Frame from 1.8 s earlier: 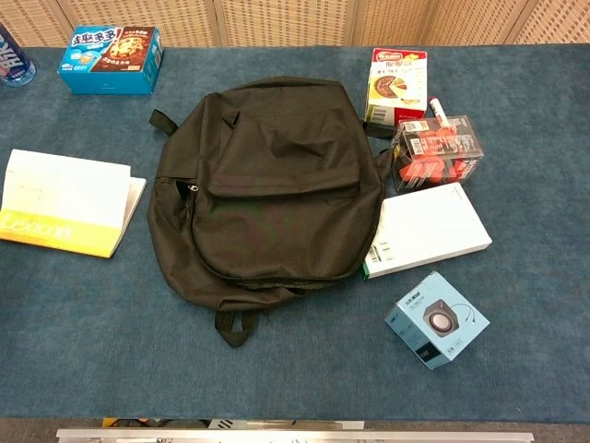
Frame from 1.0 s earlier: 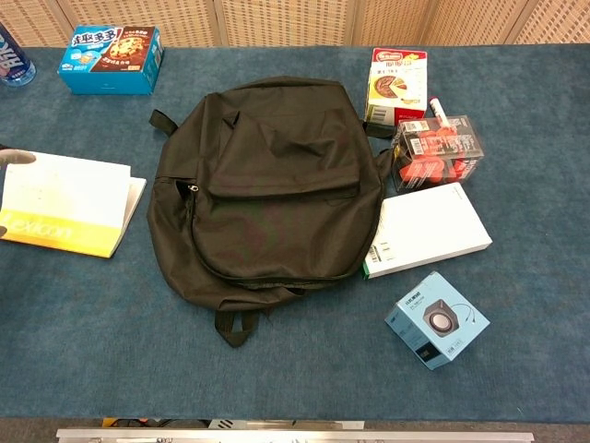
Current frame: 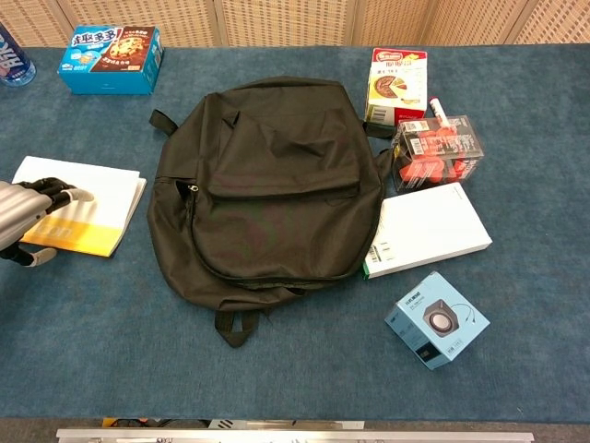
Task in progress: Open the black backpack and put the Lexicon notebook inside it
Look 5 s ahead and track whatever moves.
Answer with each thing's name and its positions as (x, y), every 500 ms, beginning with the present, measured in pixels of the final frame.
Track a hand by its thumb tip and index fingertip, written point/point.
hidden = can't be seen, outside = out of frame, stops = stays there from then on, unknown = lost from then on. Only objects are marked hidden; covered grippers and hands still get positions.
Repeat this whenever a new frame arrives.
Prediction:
white and yellow Lexicon notebook: (72, 205) (74, 205) (75, 199) (76, 186) (76, 176) (75, 170) (67, 163) (53, 147) (37, 141) (23, 146) (15, 154)
left robot hand: (54, 251)/(91, 197) (57, 250)/(94, 197) (62, 241)/(93, 196) (67, 223)/(84, 195) (63, 207)/(77, 190) (58, 195)/(69, 186) (47, 181)/(55, 173) (20, 160)/(27, 151) outside outside outside
right robot hand: outside outside outside outside outside outside outside (588, 125)/(572, 75) (506, 172)/(480, 117) (376, 245)/(339, 186) (318, 280)/(279, 231)

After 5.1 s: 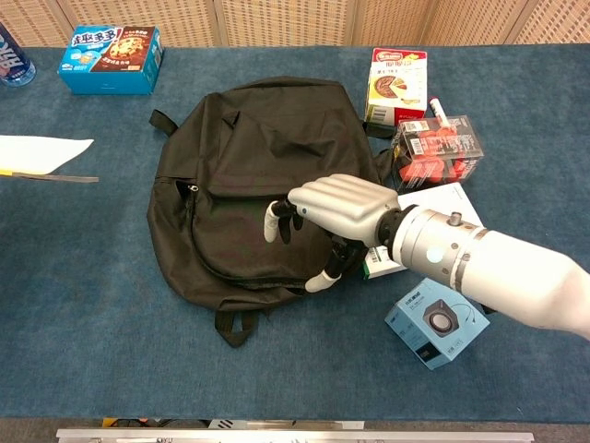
white and yellow Lexicon notebook: (14, 156) (14, 159) (11, 157) (13, 144) (48, 142) (115, 166) (183, 190) (239, 210) (242, 192) (230, 168) (233, 167)
black backpack: (266, 197) (266, 197) (265, 196) (264, 194) (261, 183) (256, 174) (252, 167) (250, 167) (252, 165) (250, 160) (246, 158)
left robot hand: outside outside outside outside outside outside (119, 189)/(130, 183) (176, 204)/(187, 198) (196, 185)/(206, 177) (188, 167)/(197, 159) (198, 174)/(207, 167)
right robot hand: (308, 287)/(269, 240) (305, 293)/(269, 248) (289, 237)/(268, 209) (287, 174)/(272, 159) (295, 89)/(281, 70) (261, 56)/(248, 38) (237, 36)/(224, 17) (229, 38)/(216, 18) (243, 37)/(230, 16) (243, 23)/(230, 4) (233, 17)/(221, 0)

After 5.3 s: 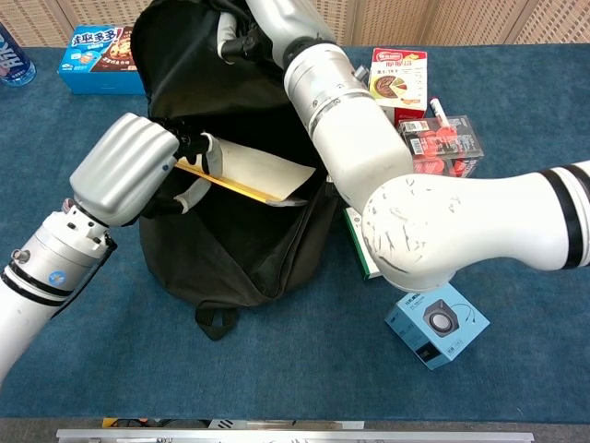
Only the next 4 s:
white and yellow Lexicon notebook: (237, 170) (249, 175) (254, 173) (250, 179) (241, 186) (236, 190) (235, 195) stops
black backpack: (244, 157) (243, 156) (246, 154) (249, 153) (250, 153) (251, 158) (257, 177) (260, 188) (261, 187)
left robot hand: (207, 182)/(217, 175) (227, 186)/(235, 179) (234, 182)/(241, 175) (229, 196)/(252, 152) (195, 202)/(226, 117) (122, 191)/(144, 91) (56, 183)/(65, 76) outside outside
right robot hand: (227, 15)/(215, 0) (223, 16)/(211, 0) (228, 14)/(216, 0) (233, 13)/(221, 0) (241, 13)/(228, 0) (244, 29)/(229, 11) (237, 100)/(217, 36) (298, 114)/(274, 42) (407, 67)/(382, 32)

